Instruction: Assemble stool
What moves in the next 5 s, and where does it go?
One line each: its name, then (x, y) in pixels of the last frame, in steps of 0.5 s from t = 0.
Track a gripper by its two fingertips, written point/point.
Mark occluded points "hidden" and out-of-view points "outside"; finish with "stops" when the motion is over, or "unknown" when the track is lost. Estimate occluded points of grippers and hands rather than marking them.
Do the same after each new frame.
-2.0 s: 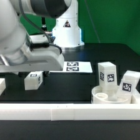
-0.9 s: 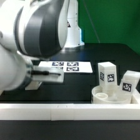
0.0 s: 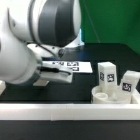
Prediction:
white tagged stool leg: (43, 76) (58, 70) (69, 69) (79, 69) (90, 70) (101, 71) (100, 73) (100, 76) (101, 80) (101, 81) (99, 82)
gripper: (34, 77)/(44, 78) (57, 66)/(68, 69) (60, 71)/(72, 73) (74, 60)/(87, 61) (91, 59)/(106, 59) (95, 63)/(109, 62) (95, 66)/(108, 65) (96, 69)/(109, 68) (95, 73)/(108, 73) (94, 74)/(110, 73) (83, 62)/(111, 61)

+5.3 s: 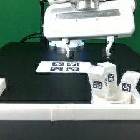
white tagged stool leg: (98, 83) (98, 83) (98, 83) (98, 83) (98, 83) (98, 83) (99, 83) (99, 82) (102, 83) (104, 83) (108, 85)
white tagged stool leg: (108, 77) (108, 77) (108, 77) (108, 77) (108, 77) (108, 77) (108, 77) (109, 78) (109, 78) (108, 77) (103, 78)
gripper: (74, 58)/(103, 58) (70, 59)/(98, 59) (74, 60)/(102, 59) (73, 62)/(102, 60) (81, 68)/(102, 62) (88, 73)/(100, 65) (91, 78)/(104, 69) (95, 76)/(103, 72) (96, 75)/(110, 74) (97, 74)/(111, 76) (101, 73)/(111, 77)

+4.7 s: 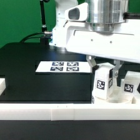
white tagged stool leg: (104, 84) (111, 85) (118, 86) (119, 87) (119, 87) (119, 87) (119, 87) (119, 87) (119, 87) (119, 87) (118, 88)
white tagged stool leg: (107, 77) (101, 78) (98, 80) (98, 80) (98, 80) (98, 80) (98, 80) (98, 80) (98, 80) (97, 81) (94, 82)
white tagged stool leg: (130, 87) (130, 85) (129, 81) (129, 80) (129, 80) (129, 80) (129, 80) (129, 80) (129, 80) (127, 80) (123, 79)
round white stool seat: (112, 98) (112, 98) (112, 97) (112, 97) (112, 97) (112, 97) (112, 97) (112, 97) (112, 97) (111, 97) (109, 98)
gripper: (98, 74)/(111, 77) (108, 74)/(115, 78) (120, 76)/(119, 79) (118, 67)/(123, 73) (112, 67)/(131, 71) (110, 71)/(139, 70) (106, 74)/(133, 71) (114, 77)/(129, 71) (120, 79)/(124, 71) (119, 80)/(123, 74) (119, 81)/(122, 76)

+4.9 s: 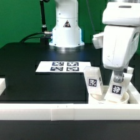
white tagged stool leg: (94, 82) (95, 82) (95, 82) (96, 83) (97, 84) stops
white tagged stool leg: (123, 79) (123, 79) (122, 79) (120, 78) (118, 78) stops
round white stool seat: (109, 98) (110, 98) (111, 98) (111, 98) stops
gripper: (119, 81)/(122, 76) (116, 80)/(122, 77) (111, 80)/(126, 79) (115, 80)/(130, 81) (116, 78)/(126, 80) (121, 77)/(122, 80) (124, 77)/(120, 80) (125, 67)/(124, 70) (118, 62)/(131, 62) (110, 66)/(139, 65) (109, 68)/(137, 67)

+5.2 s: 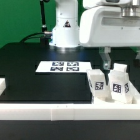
white tagged stool leg: (120, 87) (120, 87) (120, 87) (120, 87) (120, 87) (122, 88) (125, 88) (127, 89) (131, 91) (129, 91) (123, 90)
white tagged stool leg: (98, 84) (98, 84) (98, 84) (98, 84) (96, 83) (96, 83) (98, 84) (100, 82) (104, 78) (106, 81) (98, 84)
white tagged stool leg: (117, 78) (117, 78) (117, 78) (117, 78) (117, 78) (117, 78) (116, 77) (118, 76) (120, 74) (121, 74) (113, 77)
round white stool seat: (112, 98) (112, 98) (112, 98) (112, 98) (110, 98) (111, 98) (112, 98) (112, 97) (112, 95) (111, 95) (108, 97)
gripper: (112, 68)/(135, 67) (113, 72)/(134, 69) (112, 80)/(132, 76) (112, 82)/(132, 78) (118, 82)/(129, 80) (117, 81)/(132, 83) (119, 79)/(132, 84) (122, 79)/(130, 85) (133, 80)/(133, 84) (133, 79)/(131, 83) (124, 59)/(123, 65)

